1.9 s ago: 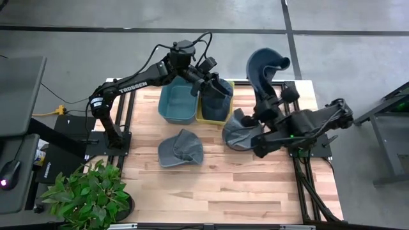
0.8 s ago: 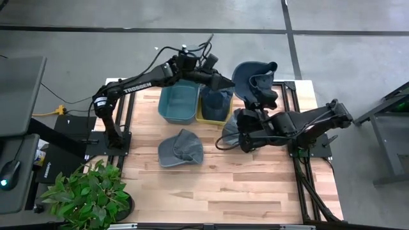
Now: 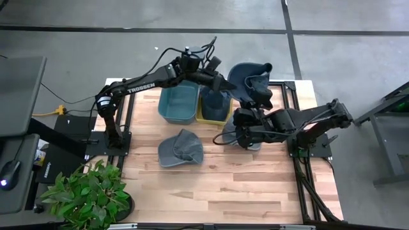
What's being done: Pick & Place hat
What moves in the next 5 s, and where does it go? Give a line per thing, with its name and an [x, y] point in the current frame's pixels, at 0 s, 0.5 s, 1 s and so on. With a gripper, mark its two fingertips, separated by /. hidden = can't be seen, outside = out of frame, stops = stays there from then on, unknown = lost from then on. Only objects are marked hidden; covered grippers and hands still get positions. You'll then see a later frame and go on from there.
dark blue cap: [249, 81] [252, 83] [252, 84] [252, 78] [251, 72] [250, 66] [244, 68] [238, 70] [233, 72] [234, 71] [236, 71]
robot's left gripper: [236, 87]/[237, 88] [236, 88]/[236, 88] [236, 88]/[237, 88] [236, 85]/[237, 85] [233, 81]/[233, 81] [227, 72]/[227, 72] [214, 66]/[214, 66] [217, 67]/[217, 67] [220, 77]/[220, 77] [224, 75]/[224, 76] [224, 75]/[224, 75]
robot's right gripper: [241, 98]/[242, 98] [240, 100]/[241, 99] [239, 106]/[242, 97] [246, 102]/[251, 93] [257, 95]/[262, 88] [251, 103]/[258, 99] [254, 100]/[258, 98] [256, 91]/[254, 92] [263, 75]/[265, 72] [263, 69]/[268, 65] [260, 59]/[264, 58]

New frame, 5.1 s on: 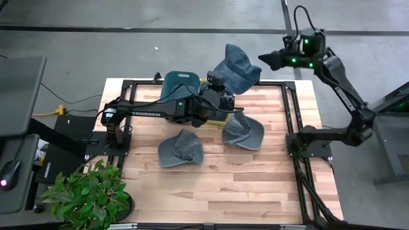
dark blue cap: [236, 71] [236, 71] [235, 71] [234, 71] [233, 71] [236, 71] [238, 73] [239, 72] [238, 72] [239, 71] [250, 62]
robot's left gripper: [225, 76]/[225, 76] [225, 76]/[225, 76] [224, 76]/[224, 76] [224, 76]/[224, 76] [223, 75]/[223, 76] [223, 77]/[223, 77] [225, 79]/[225, 79] [226, 78]/[226, 78] [226, 78]/[225, 78] [226, 76]/[226, 81] [214, 68]/[216, 76]
robot's right gripper: [258, 57]/[262, 56] [254, 56]/[255, 55] [249, 58]/[247, 57] [248, 56]/[246, 55] [242, 62]/[240, 61] [247, 61]/[241, 61] [252, 61]/[245, 60] [249, 60]/[244, 59] [246, 58]/[245, 58] [245, 57]/[245, 57] [251, 53]/[251, 53]

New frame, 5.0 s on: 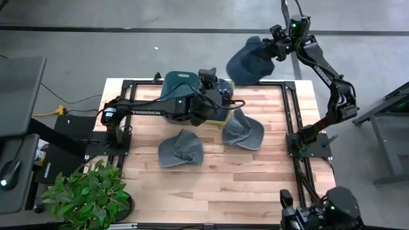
dark blue cap: [250, 62] [242, 75] [233, 84] [223, 87] [216, 91] [214, 98] [215, 100] stops
robot's left gripper: [214, 68]/[216, 76] [195, 75]/[201, 84] [200, 82]/[205, 90] [208, 87]/[211, 94] [205, 77]/[205, 82] stops
robot's right gripper: [251, 53]/[251, 53] [242, 65]/[242, 65] [230, 75]/[230, 75] [223, 82]/[223, 82] [215, 88]/[215, 88] [212, 96]/[212, 96] [213, 99]/[213, 99] [211, 102]/[211, 102] [208, 95]/[208, 95] [210, 93]/[209, 91] [213, 91]/[212, 82]

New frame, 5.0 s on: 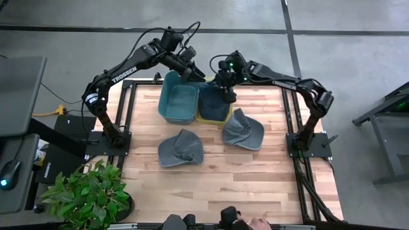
robot's left gripper: [205, 77]/[205, 81] [205, 77]/[205, 81] [205, 77]/[206, 81] [206, 77]/[206, 81] [209, 79]/[209, 84] [209, 79]/[209, 84] [209, 80]/[209, 84] [211, 84]/[211, 88] [210, 84]/[211, 88] [210, 84]/[211, 88] [214, 86]/[214, 90]
robot's right gripper: [213, 91]/[212, 82] [221, 88]/[221, 79] [218, 98]/[218, 98] [212, 95]/[212, 95] [212, 96]/[212, 96] [214, 93]/[214, 93] [212, 97]/[212, 97] [211, 95]/[211, 95] [213, 97]/[214, 96] [224, 119]/[224, 112] [234, 139]/[233, 132]

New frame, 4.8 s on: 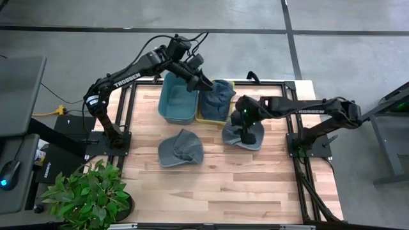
grey cap: [243, 131] [243, 131] [243, 131] [243, 131] [243, 131] [246, 134] [249, 139] [243, 134] [241, 115] [244, 99] [252, 90]
robot's left gripper: [212, 85]/[212, 89] [214, 86]/[214, 91] [214, 87]/[214, 91] [214, 87]/[214, 91] [214, 87]/[214, 91] [214, 87]/[214, 91] [214, 87]/[214, 91] [214, 87]/[214, 91] [214, 86]/[214, 91] [222, 90]/[219, 95] [229, 80]/[226, 87]
robot's right gripper: [232, 134]/[231, 127] [233, 144]/[231, 134] [233, 151]/[231, 141] [233, 149]/[232, 139] [234, 147]/[234, 144] [237, 147]/[237, 147] [242, 149]/[242, 149] [247, 141]/[247, 140] [251, 121]/[251, 120] [261, 105]/[261, 104] [277, 103]/[277, 103]

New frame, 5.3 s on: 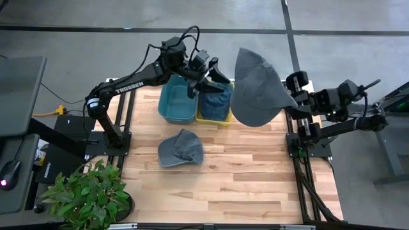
grey cap: [258, 90] [257, 104] [251, 107] [243, 100] [234, 96] [229, 90] [230, 87] [228, 69] [212, 68] [200, 76] [188, 72]
robot's left gripper: [230, 83]/[224, 90] [228, 79]/[221, 87] [225, 85]/[216, 92] [225, 90]/[216, 98] [224, 95]/[215, 101] [218, 99]/[217, 99] [220, 97]/[220, 97] [223, 78]/[223, 78] [205, 77]/[205, 77] [195, 84]/[195, 84] [184, 79]/[184, 79]
robot's right gripper: [287, 106]/[287, 105] [291, 116]/[290, 115] [282, 120]/[282, 120] [271, 112]/[271, 112] [262, 103]/[262, 102] [258, 96]/[258, 95] [268, 93]/[265, 85] [288, 97]/[283, 86] [288, 98]/[284, 88] [283, 101]/[279, 92] [281, 100]/[278, 90]

